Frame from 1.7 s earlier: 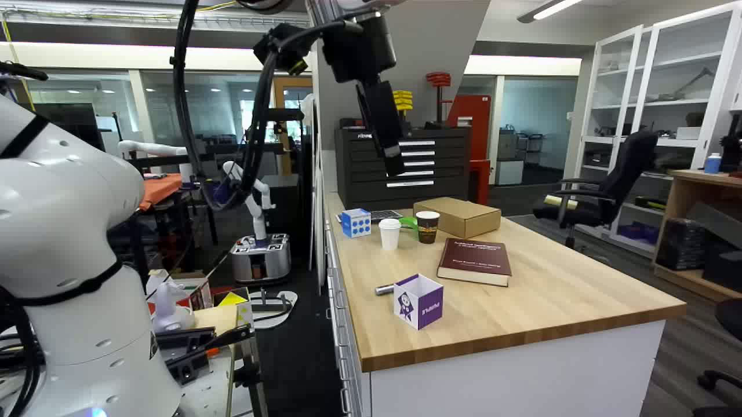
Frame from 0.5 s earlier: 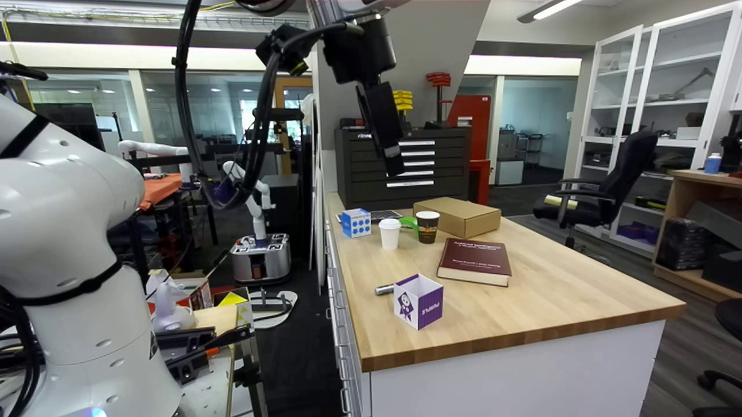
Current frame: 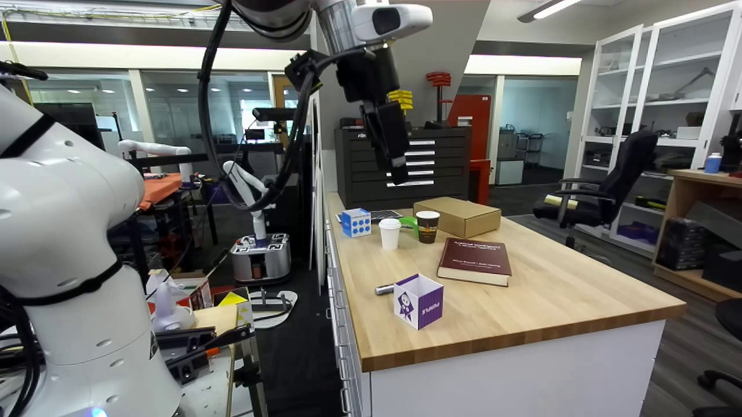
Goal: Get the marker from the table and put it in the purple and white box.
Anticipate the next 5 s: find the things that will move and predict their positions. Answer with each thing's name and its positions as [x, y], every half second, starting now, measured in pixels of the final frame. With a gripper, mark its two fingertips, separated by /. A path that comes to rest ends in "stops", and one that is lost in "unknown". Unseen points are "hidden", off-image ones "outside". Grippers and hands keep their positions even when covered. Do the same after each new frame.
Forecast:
gripper: [402, 182]/[387, 170] [414, 202]/[396, 191] [413, 210]/[397, 201] [415, 200]/[399, 192] [415, 201]/[400, 193] [411, 208]/[397, 198] [400, 220]/[386, 209] [401, 227]/[388, 216] [411, 244]/[398, 232] [412, 260]/[400, 247] [409, 268]/[398, 254]

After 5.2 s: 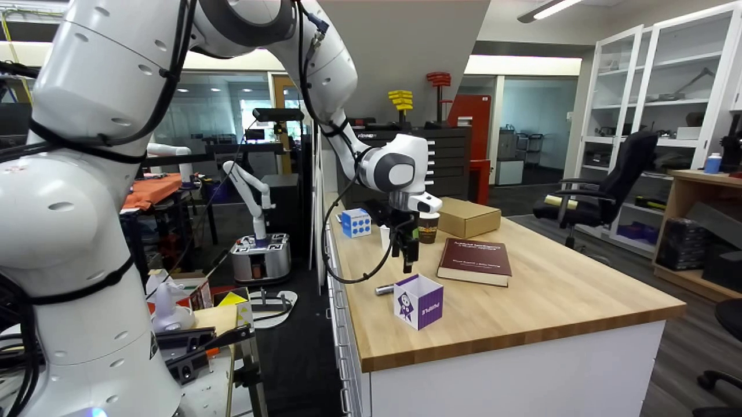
black and silver marker: [398, 286] [398, 286] [398, 286] [398, 286] [398, 286] [399, 286] [400, 278] [410, 253] [424, 233] [437, 231] [435, 245]
gripper: [407, 272]/[396, 257] [405, 280]/[394, 264] [403, 286]/[391, 271] [401, 290]/[390, 274] [399, 294]/[389, 279] [397, 291]/[392, 284] [398, 284]/[395, 280] [406, 255]/[402, 251] [424, 237]/[420, 233] [439, 236]/[434, 232] [435, 253]/[430, 249]

